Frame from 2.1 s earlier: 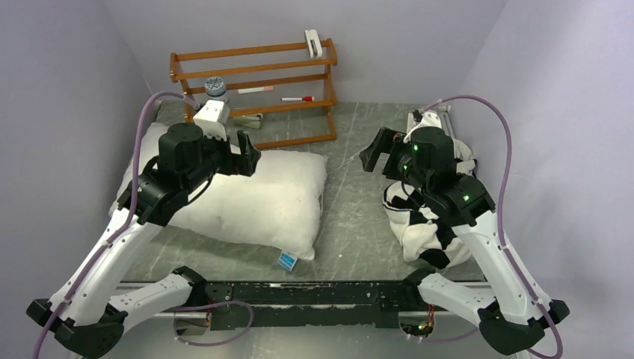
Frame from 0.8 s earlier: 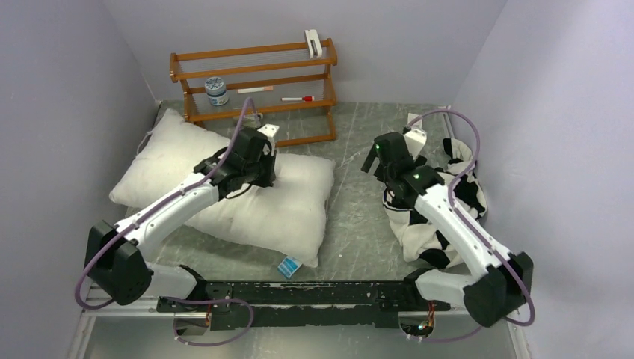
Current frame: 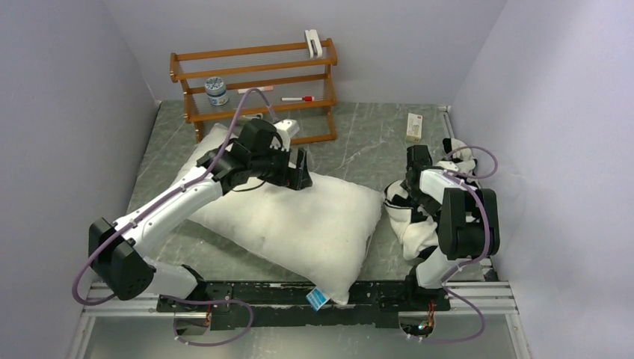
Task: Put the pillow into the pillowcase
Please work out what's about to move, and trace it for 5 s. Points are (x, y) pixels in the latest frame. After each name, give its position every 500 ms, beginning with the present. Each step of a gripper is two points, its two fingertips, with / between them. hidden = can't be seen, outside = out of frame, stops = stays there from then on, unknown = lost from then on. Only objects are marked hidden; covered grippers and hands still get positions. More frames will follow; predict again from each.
white pillow: (283, 214) (283, 214) (283, 214) (283, 214) (283, 214) (283, 214) (284, 214) (286, 213) (294, 209) (340, 189) (379, 193)
black and white checkered pillowcase: (434, 206) (433, 201) (386, 180) (339, 158) (301, 141) (279, 133) (256, 127) (231, 133) (211, 139) (222, 151) (234, 167)
robot's left gripper: (289, 177)/(311, 184) (257, 189)/(278, 195) (335, 189)/(335, 189) (280, 139)/(302, 144) (270, 142)/(294, 149) (280, 147)/(281, 147) (220, 90)/(221, 90) (173, 76)/(173, 76) (170, 96)/(171, 96) (179, 105)/(180, 105) (218, 121)/(218, 121)
robot's right gripper: (414, 193)/(432, 211) (417, 184)/(418, 185) (432, 94)/(433, 95) (338, 102)/(339, 103) (284, 130)/(285, 130) (286, 134)/(308, 135) (308, 162)/(336, 156) (293, 197)/(315, 182) (317, 173)/(317, 173) (367, 154)/(367, 154) (396, 155)/(410, 152)

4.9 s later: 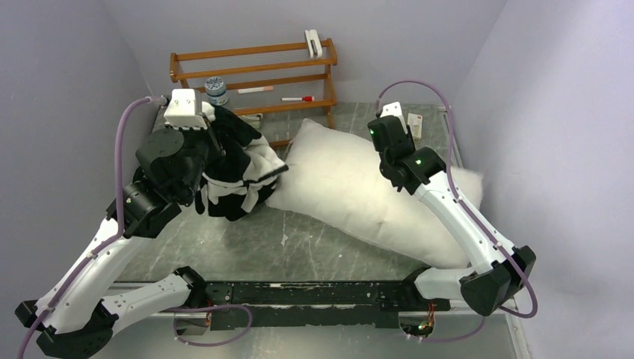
black and white checkered pillowcase: (233, 167) (243, 172) (243, 172) (243, 171) (269, 173) (295, 178) (300, 182) (300, 182) (300, 182) (294, 146) (269, 143)
robot's left gripper: (215, 120)/(216, 120) (232, 129)/(233, 129) (234, 130)/(235, 130) (235, 130)/(235, 130) (267, 134)/(268, 134) (281, 148)/(301, 153) (273, 194)/(288, 199) (280, 216)/(297, 223) (269, 204)/(269, 204) (166, 80)/(166, 80) (56, 64)/(56, 64)
robot's right gripper: (398, 156)/(409, 154) (326, 170)/(345, 151) (290, 203)/(300, 174) (285, 190)/(291, 175) (319, 138)/(319, 138) (375, 145)/(376, 145) (376, 145)/(377, 145) (373, 145)/(373, 145) (375, 140)/(375, 140) (421, 59)/(421, 59) (485, 58)/(485, 58)

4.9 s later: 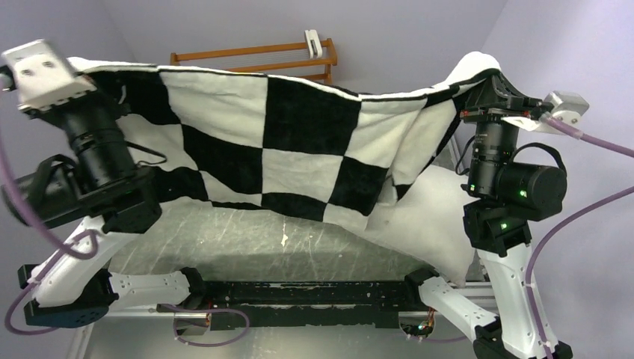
black and white checkered pillowcase: (273, 142) (240, 157) (237, 212) (245, 210) (258, 193) (270, 175) (259, 176) (255, 182) (246, 199) (252, 200) (251, 202)
robot's left gripper: (68, 61)/(68, 61) outside outside (86, 95)/(86, 95) (232, 81)/(232, 81) (166, 47)/(166, 47) (97, 79)/(97, 79) (37, 95)/(37, 95) (87, 100)/(87, 100) (131, 114)/(131, 114) (127, 117)/(146, 110)
robot's right gripper: (488, 59)/(488, 59) (433, 93)/(433, 93) (431, 140)/(431, 140) (353, 146)/(353, 146) (356, 134)/(356, 134) (366, 144)/(366, 144) (406, 150)/(406, 150) (435, 173)/(436, 173) (370, 144)/(370, 144) (358, 139)/(358, 139) (351, 137)/(364, 137)

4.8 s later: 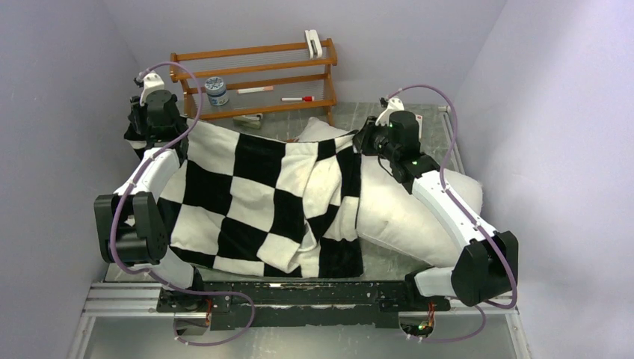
white pillow: (384, 195) (384, 195) (384, 195) (384, 195) (384, 195) (384, 194) (393, 193) (408, 191) (411, 184) (404, 177) (376, 184)
black and white checkered pillowcase: (252, 200) (251, 205) (251, 207) (251, 207) (251, 207) (251, 207) (251, 207) (250, 207) (247, 207) (244, 209) (242, 209)
robot's left gripper: (130, 116)/(136, 114) (162, 106)/(189, 96) (239, 121)/(262, 123) (287, 145)/(308, 154) (314, 157)/(318, 160) (305, 158)/(305, 158) (302, 159)/(302, 160) (299, 163)/(299, 163) (301, 165)/(302, 166) (302, 146)/(316, 148) (257, 109)/(285, 110)
robot's right gripper: (353, 138)/(357, 138) (353, 137)/(377, 137) (362, 132)/(389, 129) (371, 147)/(398, 141) (370, 164)/(396, 153) (356, 173)/(375, 165) (383, 160)/(383, 160) (406, 156)/(406, 156) (432, 143)/(432, 143) (424, 140)/(424, 140) (386, 153)/(386, 152)

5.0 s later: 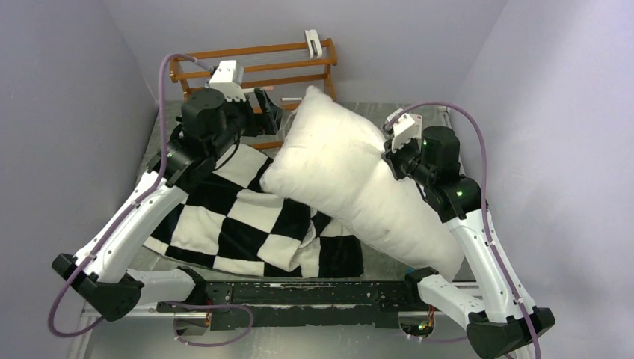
white pillow: (372, 185) (369, 194) (372, 194) (376, 196) (380, 198) (381, 198) (398, 186) (402, 185) (407, 185) (405, 192) (403, 201)
robot's left gripper: (256, 109)/(284, 110) (278, 146)/(299, 152) (274, 165)/(296, 172) (301, 181)/(301, 181) (294, 179)/(298, 181) (264, 171)/(282, 175) (268, 199)/(282, 202) (287, 223)/(304, 228) (295, 222)/(307, 227) (298, 200)/(298, 200) (296, 196)/(296, 196)
robot's right gripper: (385, 153)/(385, 153) (372, 163)/(372, 163) (382, 163)/(382, 163) (370, 161)/(379, 154) (323, 170)/(340, 146) (320, 173)/(322, 169) (359, 139)/(359, 139) (374, 138)/(374, 137) (379, 138)/(379, 138) (375, 146)/(375, 146) (362, 172)/(362, 172)

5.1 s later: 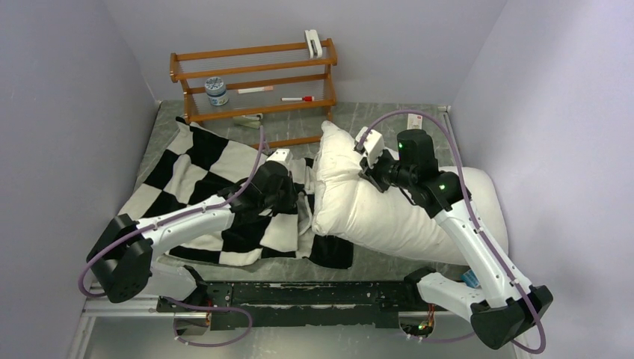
white pillow: (403, 201) (406, 204) (405, 210) (400, 218) (397, 222) (395, 222) (390, 218) (385, 215) (383, 212) stops
robot's left gripper: (295, 196)/(297, 196) (295, 195)/(296, 195) (294, 190)/(294, 190) (287, 180)/(287, 180) (288, 181)/(288, 181) (289, 181)/(289, 181) (292, 188)/(292, 188) (294, 189)/(294, 189) (278, 194)/(288, 196) (264, 219)/(279, 219) (278, 214)/(278, 214)
robot's right gripper: (362, 172)/(363, 172) (365, 176)/(365, 176) (356, 192)/(356, 192) (344, 212)/(344, 212) (340, 224)/(340, 224) (332, 222)/(332, 222) (314, 204)/(314, 204) (313, 193)/(313, 193) (311, 186)/(311, 186) (309, 183)/(310, 183) (309, 178)/(310, 178)

